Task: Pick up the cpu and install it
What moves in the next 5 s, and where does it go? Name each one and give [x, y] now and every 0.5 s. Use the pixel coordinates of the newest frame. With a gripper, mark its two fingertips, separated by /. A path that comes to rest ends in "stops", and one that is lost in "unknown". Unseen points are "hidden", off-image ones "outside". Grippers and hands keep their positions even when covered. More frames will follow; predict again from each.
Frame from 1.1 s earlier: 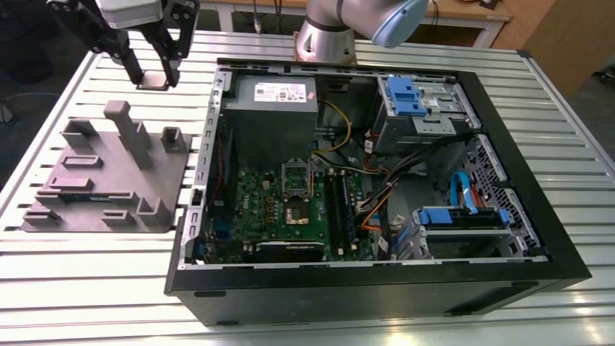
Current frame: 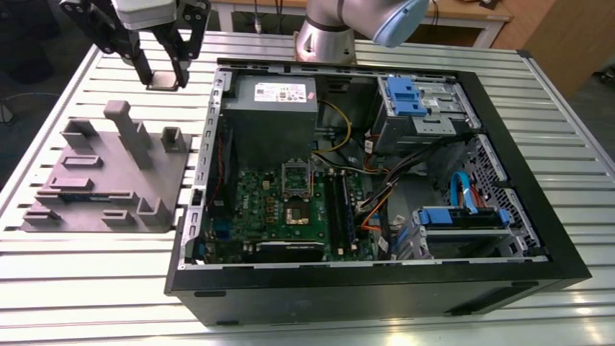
square silver CPU: [163, 81] [167, 81] [171, 81] [176, 82] [180, 82] [184, 82] [187, 82] [190, 82] stops
gripper: [184, 86]/[153, 85] [188, 86]/[157, 85] [192, 86]/[162, 85] [196, 86]/[166, 85] [200, 87]/[169, 85] [204, 87]/[173, 85] [207, 87]/[177, 85] [209, 87]/[179, 85] stops

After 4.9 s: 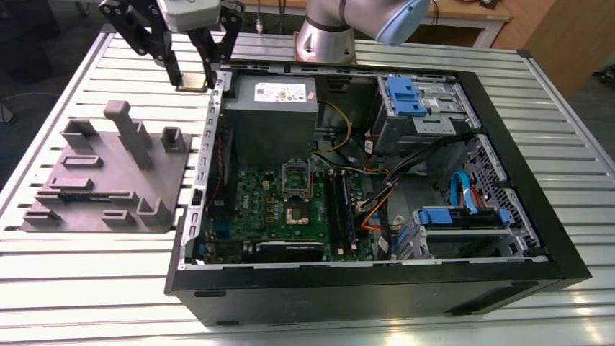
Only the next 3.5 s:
square silver CPU: [192, 82] [196, 82] [200, 82] [204, 82] [209, 82] stops
gripper: [212, 87]/[182, 85] [215, 87]/[185, 85] [219, 87]/[189, 85] [223, 87]/[193, 86] [227, 87]/[197, 86] stops

